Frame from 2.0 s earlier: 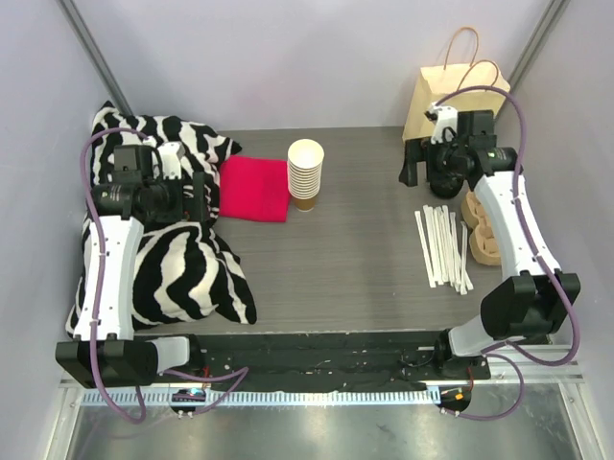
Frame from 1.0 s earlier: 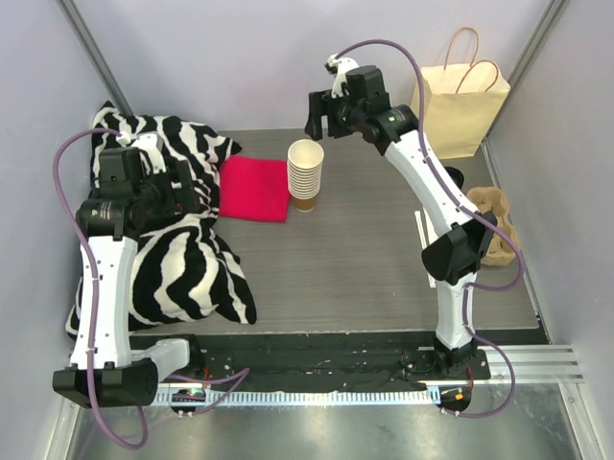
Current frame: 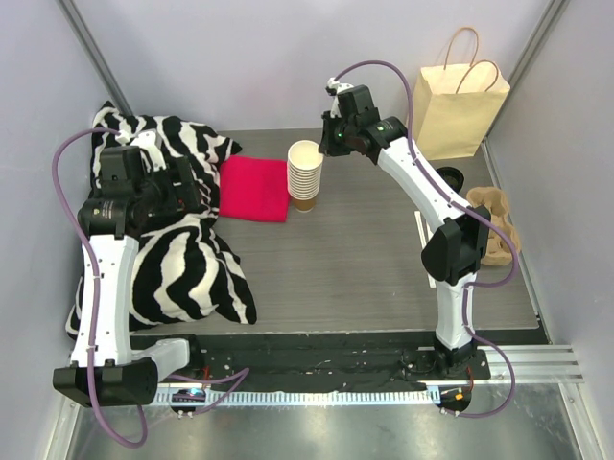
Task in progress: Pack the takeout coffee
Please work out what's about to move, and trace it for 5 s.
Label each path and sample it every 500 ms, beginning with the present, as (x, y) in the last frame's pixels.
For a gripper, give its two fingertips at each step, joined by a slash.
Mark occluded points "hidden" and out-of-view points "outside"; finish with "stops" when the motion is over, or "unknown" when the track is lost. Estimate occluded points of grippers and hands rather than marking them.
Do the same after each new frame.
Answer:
brown paper cup: (305, 163) (304, 162) (304, 159) (304, 158) (305, 158) (307, 157) (308, 156) (308, 154) (310, 147) (313, 132) (317, 158)
robot's left gripper: (165, 201)/(201, 194) (165, 200)/(201, 193) (168, 200)/(204, 194) (237, 153)/(257, 149) (284, 156)/(299, 150) (292, 154)/(300, 150) (294, 154)/(297, 152) (296, 150)/(296, 150) (299, 143)/(299, 143) (299, 130)/(301, 129) (262, 119)/(285, 119)
robot's right gripper: (320, 151)/(321, 151) (319, 150)/(319, 150) (319, 146)/(319, 146) (319, 146)/(319, 146) (320, 146)/(320, 146) (321, 145)/(321, 145) (321, 145)/(321, 145) (322, 143)/(322, 143) (326, 136)/(326, 136) (328, 123)/(328, 123) (337, 130)/(337, 130)

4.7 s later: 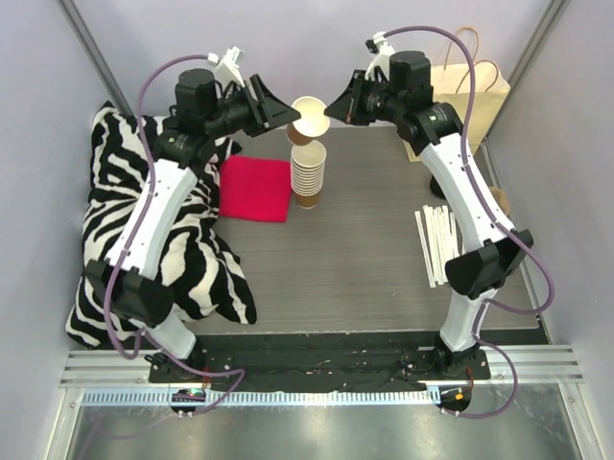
brown paper cup: (309, 121) (322, 187) (322, 224) (322, 254) (326, 261) stops
robot's left gripper: (292, 119)/(301, 115) (235, 143)/(261, 142) (218, 197)/(245, 187) (222, 199)/(248, 189) (226, 202)/(251, 193) (228, 188)/(253, 184) (239, 189)/(260, 188) stops
robot's right gripper: (326, 113)/(326, 113) (341, 172)/(341, 172) (333, 236)/(333, 236) (334, 241)/(334, 241) (330, 249)/(345, 241) (383, 185)/(411, 171) (450, 197)/(466, 183) (470, 168)/(483, 168) (460, 170)/(472, 173) (458, 173)/(470, 175) (461, 177)/(464, 177)

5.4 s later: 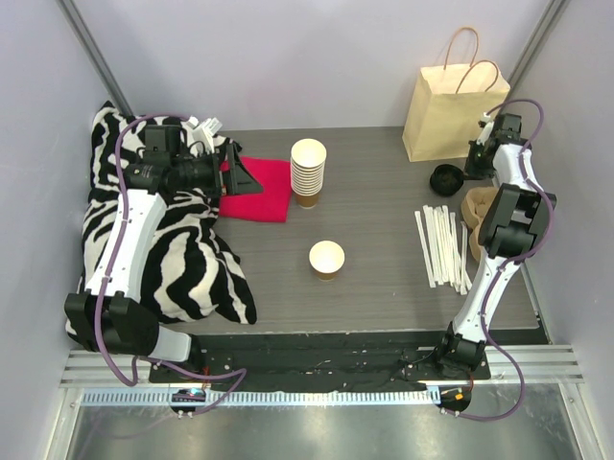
black cup lid: (447, 177) (450, 168) (430, 186) (421, 196) (421, 196) (421, 196) (419, 196) (412, 193) (409, 190) (408, 184) (408, 179)
stack of black lids: (446, 181) (449, 172) (429, 190) (420, 199) (420, 199) (420, 199) (418, 199) (412, 197) (407, 195) (403, 193) (400, 194)
robot's left gripper: (243, 192)/(263, 188) (244, 198)/(263, 194) (263, 187)/(284, 199) (365, 168)/(379, 202) (362, 170)/(380, 201) (360, 174)/(379, 203) (361, 174)/(379, 204) (361, 175)/(379, 204) (361, 175)/(379, 204) (361, 175)/(380, 204) (365, 169)/(384, 198)
robot's right gripper: (463, 177)/(463, 177) (465, 168)/(465, 168) (440, 185)/(440, 185) (418, 191)/(418, 191) (433, 181)/(447, 186) (428, 184)/(443, 193) (424, 190)/(436, 200) (423, 190)/(430, 197) (419, 193)/(424, 199) (419, 197)/(419, 197) (417, 191)/(417, 191)

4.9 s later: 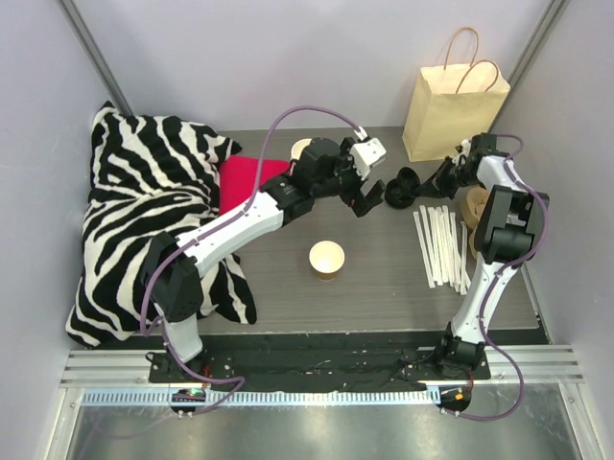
black cup lid: (408, 181) (411, 173) (383, 216) (355, 264) (353, 278) (350, 276) (351, 277) (353, 266) (343, 227) (348, 249) (347, 259)
robot's left gripper: (364, 171)/(383, 200) (364, 171)/(382, 201) (334, 190)/(334, 236) (354, 250)/(333, 282) (347, 256)/(336, 278) (343, 252)/(336, 276) (343, 265)/(339, 276) (339, 264)/(338, 274) (334, 231)/(338, 235) (339, 254)/(341, 256) (339, 264)/(341, 265)
robot's right gripper: (417, 193)/(417, 193) (419, 183)/(419, 183) (385, 200)/(385, 200) (356, 258)/(356, 257) (350, 266)/(350, 266) (343, 266)/(343, 266) (341, 267)/(341, 266) (361, 217)/(364, 208) (377, 203)/(389, 186) (353, 234)/(354, 214) (347, 250)/(345, 237)

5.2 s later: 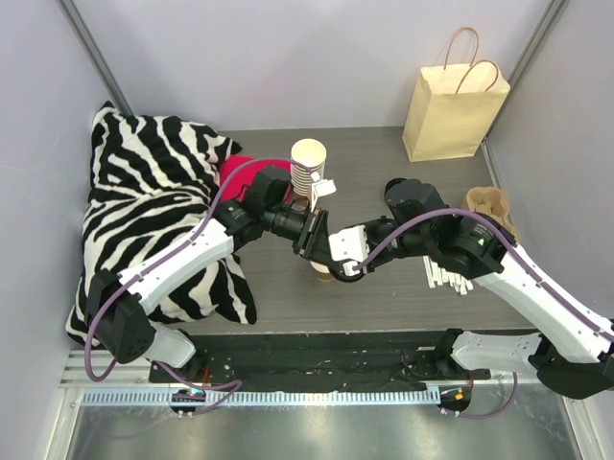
black cup lid: (346, 264) (345, 269) (341, 272) (337, 272) (337, 262) (332, 253) (327, 256) stops
robot's left gripper: (339, 265)/(341, 267) (339, 268)/(341, 270) (338, 274)/(340, 276) (335, 269)/(339, 273) (282, 226)/(296, 235) (240, 217)/(266, 221) (253, 231)/(275, 229) (258, 233)/(278, 231) (262, 235)/(281, 233) stops
robot's right gripper: (344, 252)/(342, 240) (342, 258)/(340, 249) (343, 260)/(342, 258) (342, 256)/(342, 256) (351, 243)/(351, 243) (345, 241)/(345, 241) (339, 251)/(339, 251) stops

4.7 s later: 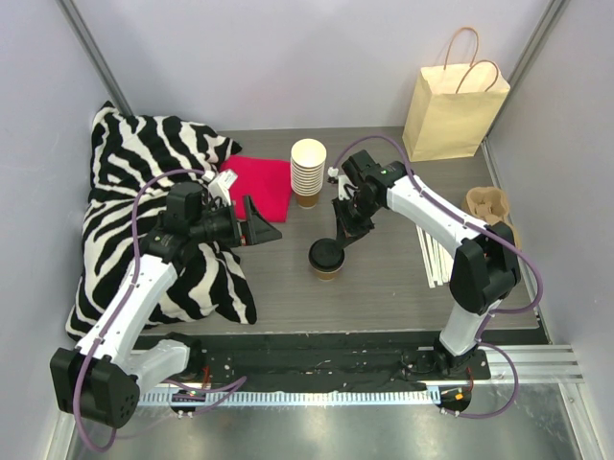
robot's left gripper: (262, 237)/(281, 234) (262, 237)/(282, 234) (263, 238)/(282, 234) (263, 238)/(282, 235) (271, 236)/(288, 236) (320, 251)/(326, 249) (330, 252)/(330, 252) (324, 252)/(324, 252) (324, 252)/(324, 252) (321, 249)/(321, 249) (321, 260)/(321, 260)
robot's right gripper: (339, 248)/(340, 248) (340, 248)/(340, 248) (339, 250)/(341, 249) (331, 250)/(347, 247) (342, 239)/(358, 237) (330, 247)/(333, 248) (330, 253)/(330, 253) (330, 255)/(330, 255) stops

